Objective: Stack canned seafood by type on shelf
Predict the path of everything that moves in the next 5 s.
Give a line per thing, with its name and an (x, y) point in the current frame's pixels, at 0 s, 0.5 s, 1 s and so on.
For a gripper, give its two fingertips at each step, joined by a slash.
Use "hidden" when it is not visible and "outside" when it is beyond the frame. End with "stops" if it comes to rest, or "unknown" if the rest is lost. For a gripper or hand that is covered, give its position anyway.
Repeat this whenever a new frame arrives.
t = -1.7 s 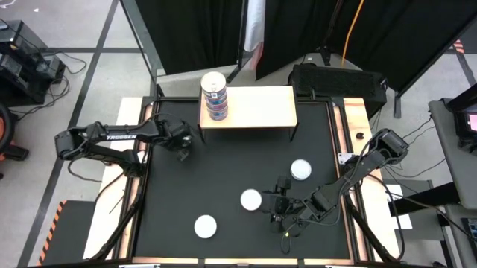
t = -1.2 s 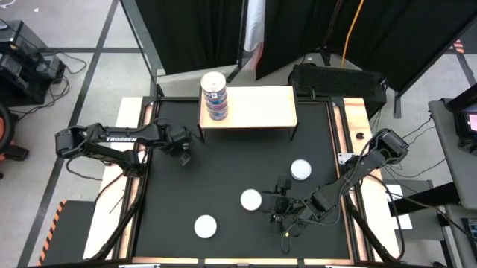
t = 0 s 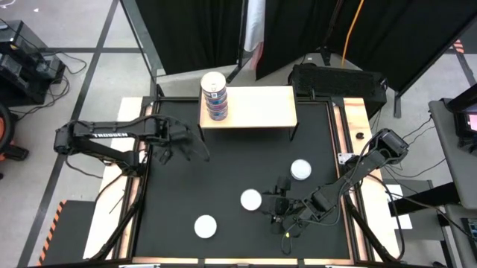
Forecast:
green-label seafood can: hidden hidden hidden hidden (188, 156) (209, 155) (224, 152) (223, 157) (225, 156) (232, 140) (241, 120)
left gripper: (175, 152)/(187, 141) (179, 152)/(191, 141) (183, 153)/(195, 140) (182, 157)/(194, 143) (184, 160)/(193, 149) (204, 155)/(209, 146) (221, 151)/(218, 142) (221, 155)/(218, 146) (223, 154)/(219, 145) (216, 156)/(213, 142) (207, 159)/(206, 140)
right gripper: (259, 211)/(262, 193) (259, 211)/(262, 193) (259, 211)/(262, 193) (256, 208)/(258, 190) (250, 205)/(250, 189) (245, 194)/(244, 182) (242, 174)/(244, 163) (225, 168)/(235, 160) (226, 164)/(236, 157) (232, 149)/(239, 141) (240, 132)/(243, 122)

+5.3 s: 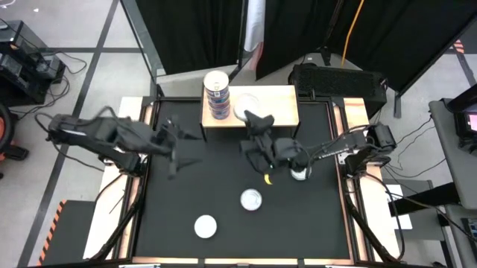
left gripper: (201, 160)/(201, 138) (207, 156)/(201, 138) (207, 154)/(199, 136) (206, 151)/(197, 133) (206, 150)/(196, 132) (206, 150)/(196, 132) (206, 151)/(197, 133) (205, 151)/(196, 132) (198, 140)/(191, 125) (198, 132)/(194, 126) (203, 138)/(200, 135)
right gripper: (244, 121)/(245, 111) (242, 122)/(244, 112) (241, 120)/(245, 111) (241, 119)/(247, 109) (241, 120)/(247, 109) (241, 120)/(245, 109) (244, 123)/(246, 108) (248, 125)/(252, 107) (284, 134)/(289, 121) (300, 148)/(303, 138) (296, 150)/(300, 140)

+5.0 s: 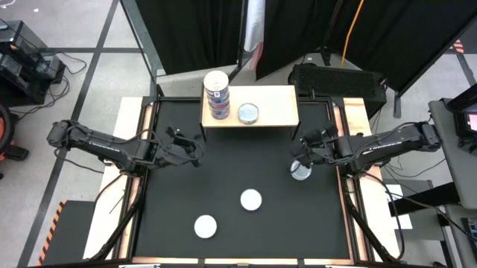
green-label seafood can: (300, 170) (300, 170) (300, 170) (300, 170) (300, 170) (300, 170) (300, 170) (303, 171) (305, 171) (307, 173) (312, 177)
left gripper: (203, 138)/(200, 135) (208, 148)/(206, 146) (209, 154)/(208, 151) (220, 169)/(219, 165) (227, 173)/(227, 167) (228, 173)/(227, 166) (229, 169)/(227, 162) stops
right gripper: (296, 150)/(300, 140) (292, 133)/(294, 130) (290, 133)/(292, 129) (292, 148)/(294, 142) (295, 176)/(299, 162) (294, 182)/(301, 165) (293, 182)/(300, 163) (293, 182)/(300, 165) (295, 183)/(301, 167) (297, 187)/(301, 171) (300, 190)/(302, 176)

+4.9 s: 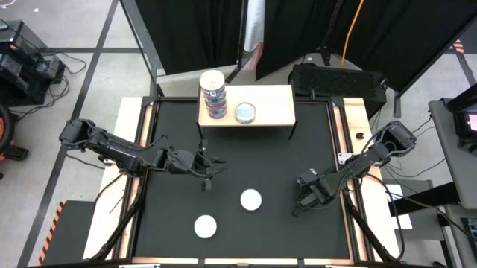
right gripper: (300, 190)/(302, 176) (300, 190)/(302, 176) (295, 188)/(291, 174) (299, 187)/(298, 173) (303, 187)/(304, 171) (307, 191)/(308, 174) (306, 191)/(307, 174) (305, 191)/(306, 174) (305, 191)/(305, 174) (306, 192)/(306, 175) (308, 194)/(310, 179)

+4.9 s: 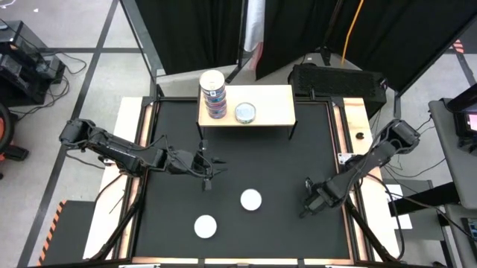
green-label seafood can: hidden hidden hidden hidden hidden hidden (290, 189) (267, 161) (251, 109) (248, 101) (245, 107)
left gripper: (228, 169)/(227, 162) (228, 169)/(228, 162) (229, 168)/(228, 162) (229, 168)/(229, 162) (230, 169)/(230, 162) (230, 169)/(230, 162) (228, 169)/(228, 161) (219, 161)/(218, 154) (209, 159)/(207, 152) (206, 162)/(204, 154) (205, 163)/(203, 156)
right gripper: (308, 194)/(309, 179) (308, 195)/(310, 180) (308, 196)/(312, 180) (308, 196)/(312, 179) (307, 194)/(311, 177) (307, 194)/(310, 176) (295, 195)/(296, 180) (266, 167)/(265, 155) (253, 110)/(256, 102) (249, 99)/(255, 92) (245, 105)/(251, 98)

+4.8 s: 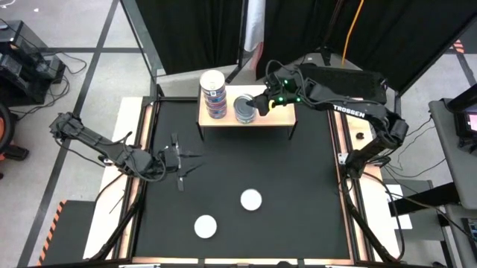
right gripper: (246, 104)/(252, 98) (244, 106)/(251, 99) (243, 106)/(250, 100) (244, 106)/(251, 100) (246, 109)/(257, 96) (247, 111)/(261, 95) (250, 111)/(263, 96) (254, 109)/(265, 97) (259, 137)/(263, 123) (255, 141)/(255, 129) (252, 134)/(254, 122)

